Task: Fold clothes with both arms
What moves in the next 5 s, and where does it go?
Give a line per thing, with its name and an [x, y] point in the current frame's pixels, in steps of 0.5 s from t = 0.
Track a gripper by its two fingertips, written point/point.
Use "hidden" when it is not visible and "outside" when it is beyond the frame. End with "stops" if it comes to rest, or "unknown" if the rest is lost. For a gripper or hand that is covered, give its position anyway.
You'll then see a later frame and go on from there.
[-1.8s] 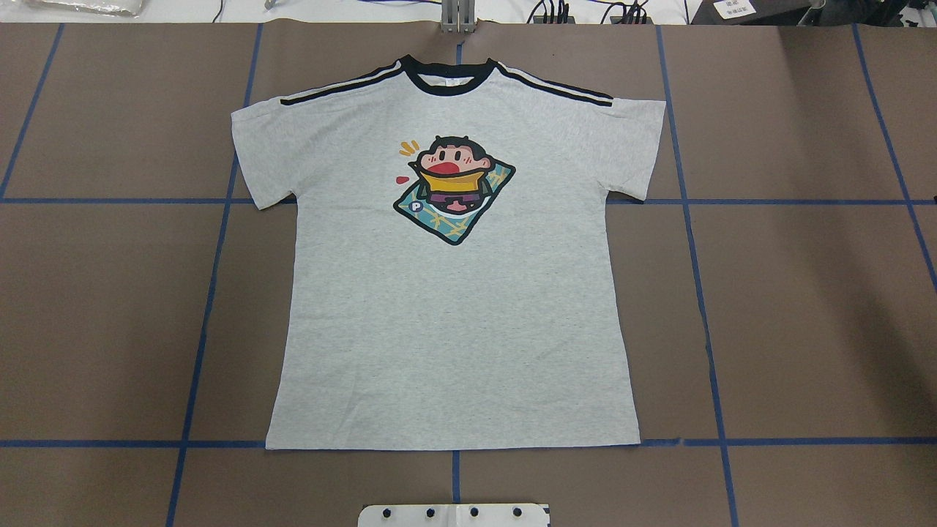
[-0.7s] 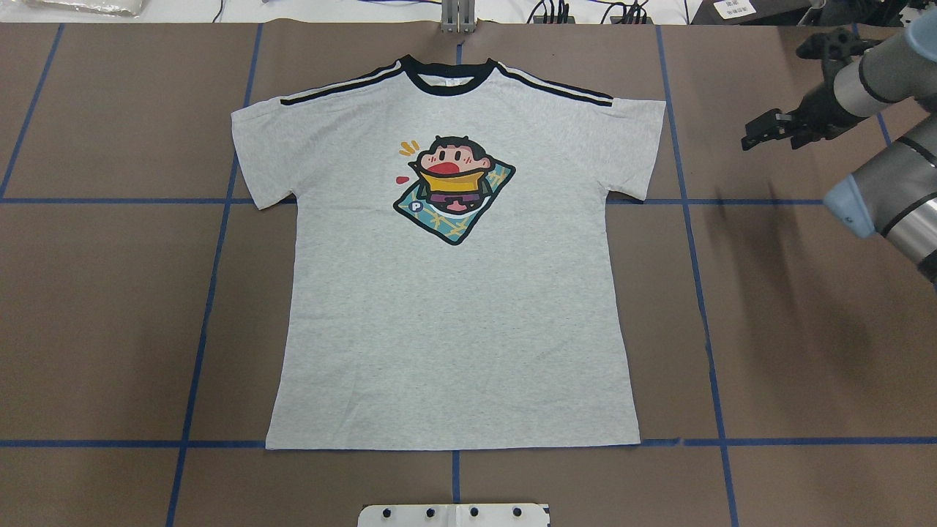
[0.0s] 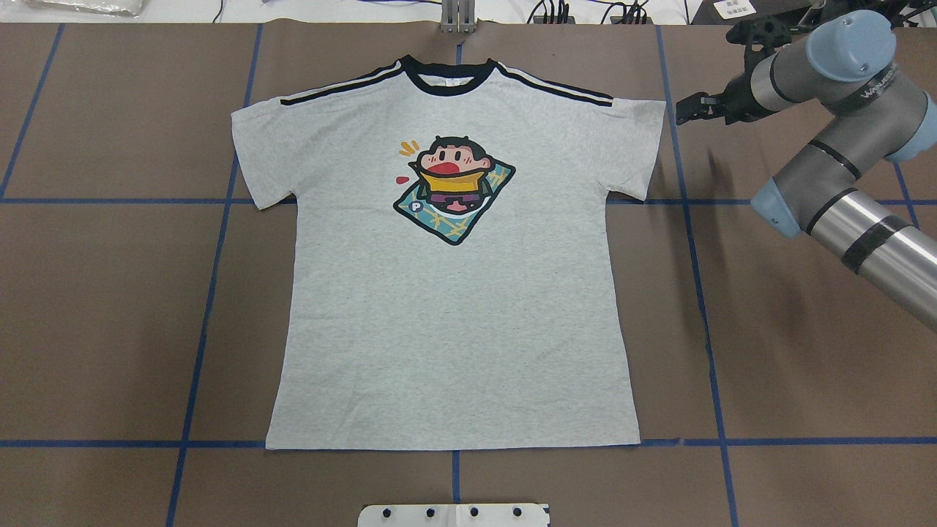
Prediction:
robot's right gripper: [678, 120]/[723, 120] [665, 114]/[705, 116] [654, 98]/[693, 101] [641, 93]/[676, 99] [647, 97]/[671, 101] [656, 96]/[657, 96] [617, 94]/[617, 94] [555, 100]/[556, 100] [535, 96]/[535, 96] [537, 94]/[538, 94] [537, 85]/[539, 86]

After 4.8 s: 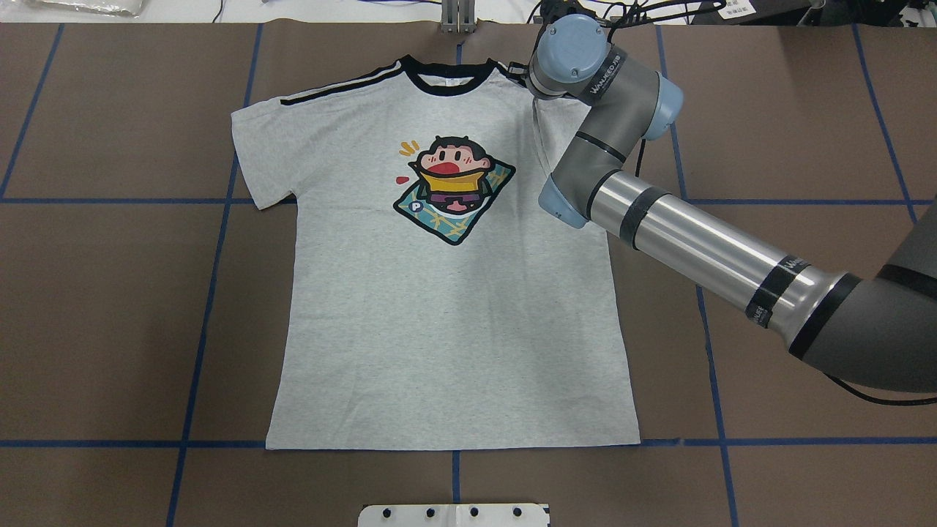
robot's left gripper: outside outside [1, 150]/[53, 154] [82, 132]/[132, 132] [151, 114]/[197, 110] [204, 109]/[241, 101] [233, 115]/[255, 112] [230, 114]/[248, 112] [228, 113]/[246, 111] [228, 118]/[245, 116] [236, 120]/[239, 120]
robot's right gripper: [537, 89]/[538, 89] [530, 73]/[551, 80] [531, 51]/[578, 68] [594, 74]/[643, 92] [665, 94]/[715, 110] [688, 108]/[739, 121] stops

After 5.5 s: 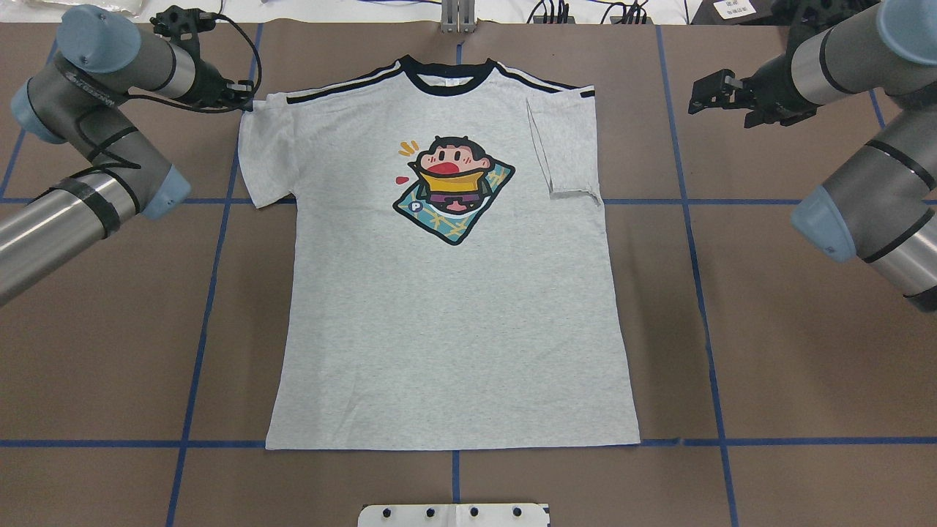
robot's left gripper: [251, 108]/[252, 108] [296, 93]/[296, 92] [342, 90]/[343, 90] [347, 91]/[362, 88] [342, 108]/[379, 103] [295, 167]/[336, 161] [261, 211]/[307, 200] [254, 220]/[300, 207] stops
robot's right gripper: [692, 109]/[743, 121] [692, 109]/[743, 122] [693, 110]/[744, 123] [693, 108]/[745, 121] [684, 107]/[734, 126] [659, 188]/[711, 216] [621, 339]/[673, 374] [607, 418]/[652, 456] [611, 425]/[652, 461] stops

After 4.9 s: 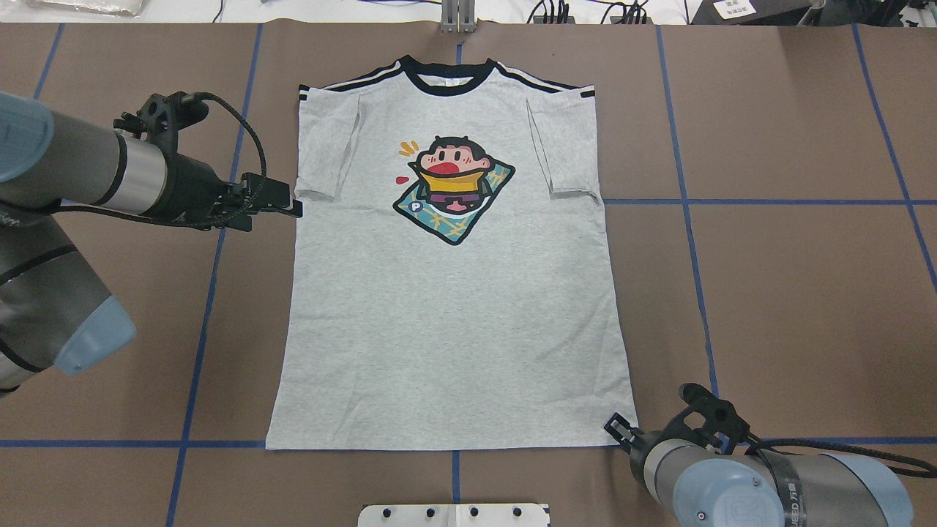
grey cartoon T-shirt: [452, 262] [452, 262] [452, 262] [452, 262] [452, 262] [452, 262] [452, 262] [452, 262] [452, 262] [455, 272] [459, 290]
robot's left gripper: [255, 224]/[301, 212] [254, 225]/[301, 213] [267, 246]/[314, 231] [291, 339]/[340, 319] [256, 408]/[307, 386] [255, 442]/[299, 421] [251, 452]/[289, 434] [264, 452]/[278, 445] [274, 449]/[274, 449] [277, 451]/[278, 451] [275, 467]/[275, 466]
robot's right gripper: [616, 429]/[647, 456] [628, 433]/[636, 440] [624, 431]/[625, 431] [626, 429]/[626, 429] [627, 427]/[627, 427] [627, 427]/[627, 427] [627, 427]/[627, 427] [627, 426]/[627, 427] [627, 424]/[628, 425] [628, 440]/[629, 441] [640, 476]/[641, 476]

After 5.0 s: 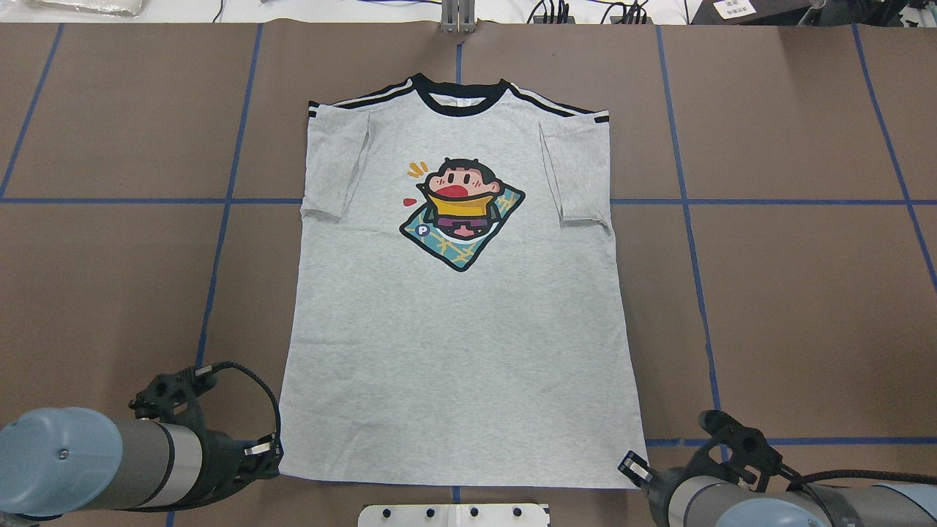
grey cartoon T-shirt: [460, 291] [463, 294] [464, 279] [465, 239] [465, 213] [464, 197] [464, 190] stops
robot's left gripper: [275, 468]/[276, 468] [278, 473]/[279, 473] [282, 408]/[282, 408] [312, 265]/[312, 265] [306, 189]/[306, 189] [306, 149]/[306, 149] [311, 129]/[311, 129] [312, 121]/[312, 121] [309, 120]/[310, 120] [303, 118]/[314, 114] [286, 102]/[306, 95]
robot's right gripper: [642, 478]/[643, 479] [652, 485]/[653, 485] [647, 417]/[648, 418] [641, 305]/[641, 305] [631, 203]/[632, 203] [618, 143]/[619, 143] [613, 117]/[614, 118] [617, 120]/[617, 120] [617, 121]/[618, 121] [608, 114]/[621, 122] [608, 117]/[626, 128]

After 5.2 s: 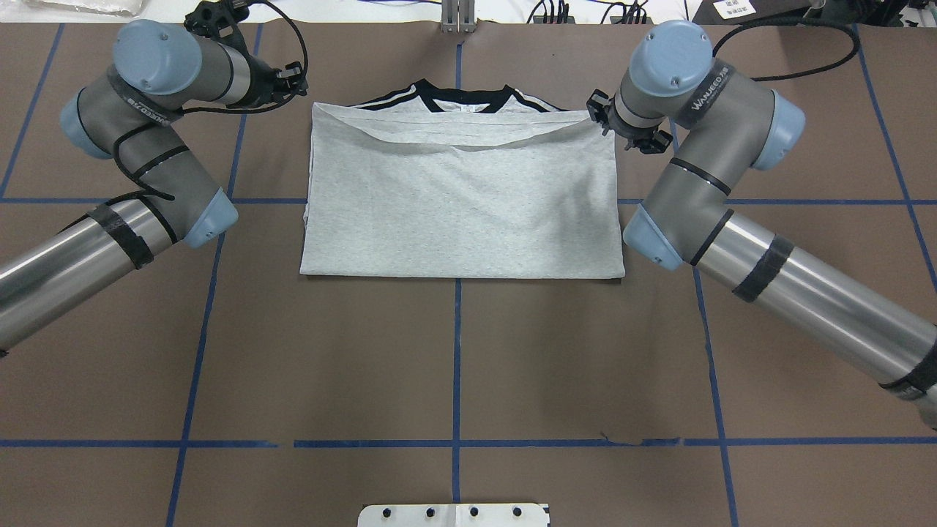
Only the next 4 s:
grey cartoon T-shirt: [463, 186] [463, 186] [463, 186] [463, 186] [463, 186] [467, 194] [490, 235] [530, 337] [541, 372]
robot's left gripper: [284, 98]/[304, 91] [284, 95]/[305, 88] [284, 95]/[305, 88] [282, 96]/[303, 89] [282, 96]/[303, 89] [284, 95]/[305, 88] [298, 99]/[318, 92] [300, 152]/[319, 141] [324, 211]/[344, 197]
robot's right gripper: [606, 134]/[627, 147] [596, 209]/[622, 228] [604, 248]/[632, 268] [604, 256]/[629, 275] [606, 265]/[620, 276] [613, 271]/[614, 272] [631, 346]/[632, 347] [631, 508]/[633, 509] outside

